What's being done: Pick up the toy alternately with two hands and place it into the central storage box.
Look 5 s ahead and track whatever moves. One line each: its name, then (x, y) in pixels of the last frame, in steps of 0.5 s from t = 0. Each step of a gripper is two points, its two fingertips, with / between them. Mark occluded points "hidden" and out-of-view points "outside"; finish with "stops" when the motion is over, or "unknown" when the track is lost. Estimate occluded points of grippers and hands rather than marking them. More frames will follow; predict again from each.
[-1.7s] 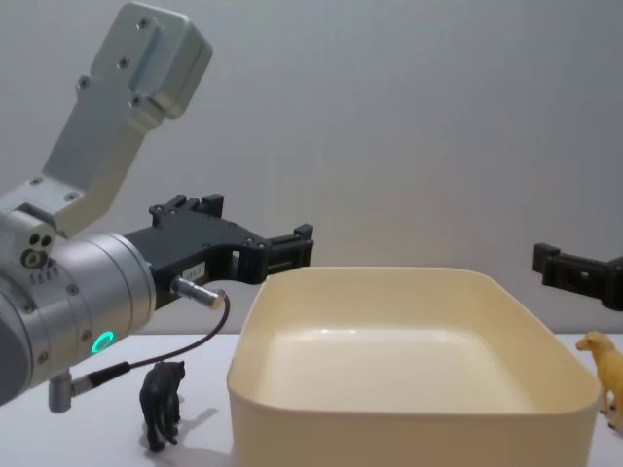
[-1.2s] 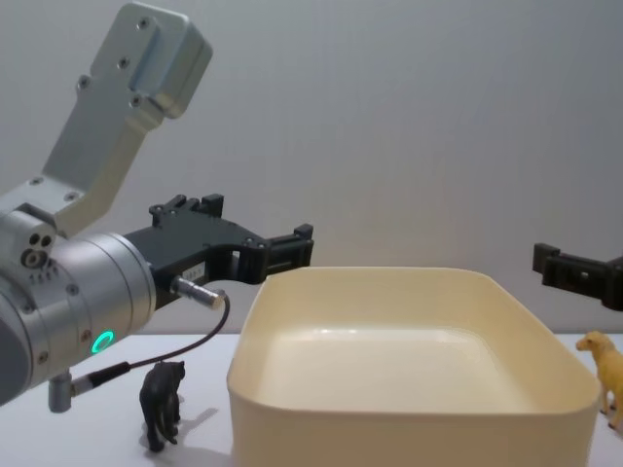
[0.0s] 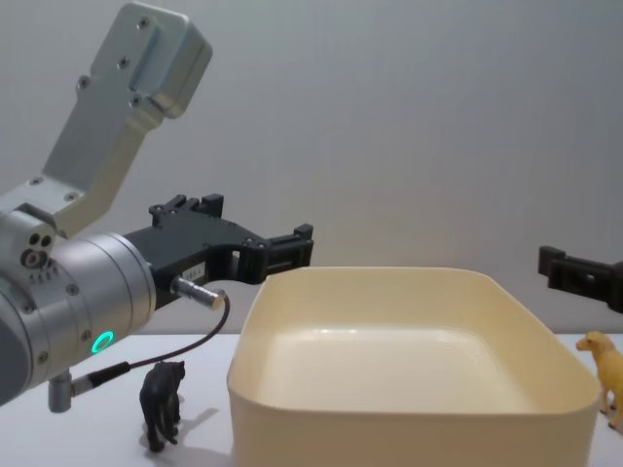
right gripper: (544, 261)/(621, 236) (591, 293)/(621, 268) outside outside outside outside outside outside outside outside (446, 247)/(494, 236)

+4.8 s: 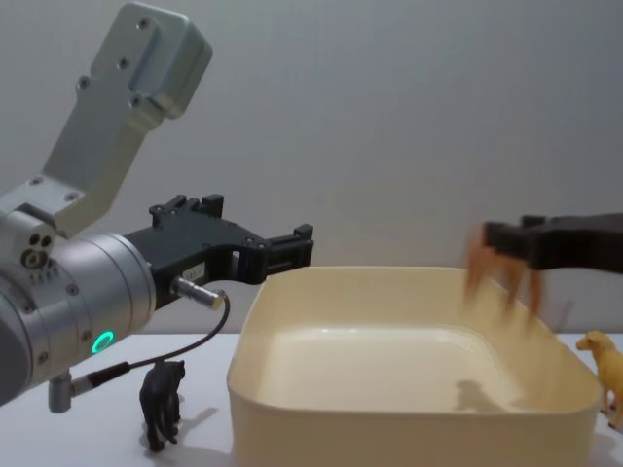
orange toy tiger: (503, 265) (455, 392) (450, 396) (450, 396) (450, 396) (450, 396) (450, 396) (450, 396) (450, 396) (450, 396) (444, 395)
yellow toy sheep: (613, 377) (613, 377) (613, 377) (613, 377) (613, 377) (613, 377) (612, 377) (607, 327) (603, 266) (558, 225) (479, 332)
right gripper: (489, 235)/(525, 227) (434, 248)/(496, 235) (497, 236)/(572, 224) (598, 258)/(621, 244) outside (610, 386)/(621, 365) (604, 394)/(621, 377) (601, 348)/(620, 335) (599, 287)/(616, 279) (552, 243)/(568, 238) (473, 265)/(509, 258)

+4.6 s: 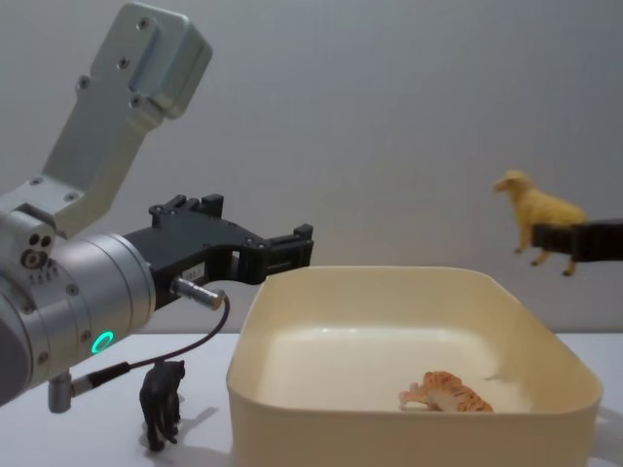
yellow toy sheep: (543, 219) (463, 360) (451, 375) stops
black toy panther: (162, 401) (162, 401) (162, 401) (162, 401) (162, 401) (162, 401) (162, 401) (161, 400) (160, 399) (150, 393) (144, 328)
left gripper: (213, 207)/(305, 239) (213, 207)/(305, 239) (213, 207)/(305, 239) (169, 236)/(264, 265) (125, 265)/(224, 291) (74, 341)/(175, 365) (91, 373)/(180, 397) (105, 374)/(184, 395) (120, 376)/(187, 392) (158, 379)/(175, 386) (152, 317)/(170, 324)
right gripper: (536, 236)/(553, 232) (458, 272)/(497, 265) (433, 272)/(496, 263) (460, 246)/(522, 237) (487, 220)/(548, 212) (491, 216)/(553, 208) stops

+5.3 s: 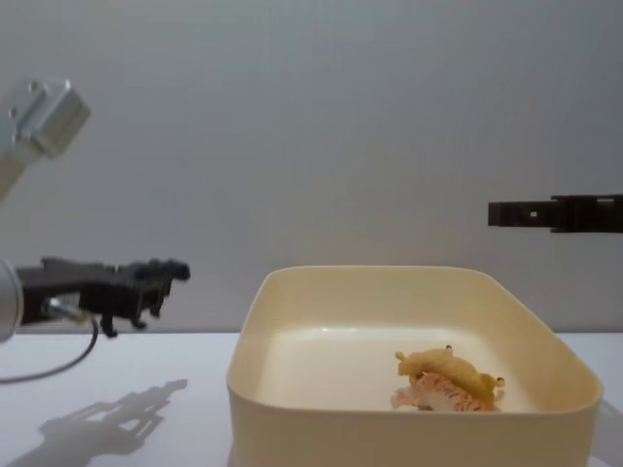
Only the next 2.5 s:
black toy panther: (141, 289) (185, 237) (254, 224) (333, 292) (384, 380) (392, 399)
left gripper: (149, 279)/(166, 286) (191, 230)/(208, 235) (262, 218)/(277, 223) (333, 216)/(360, 231) (393, 223)/(438, 251) (419, 228)/(471, 262)

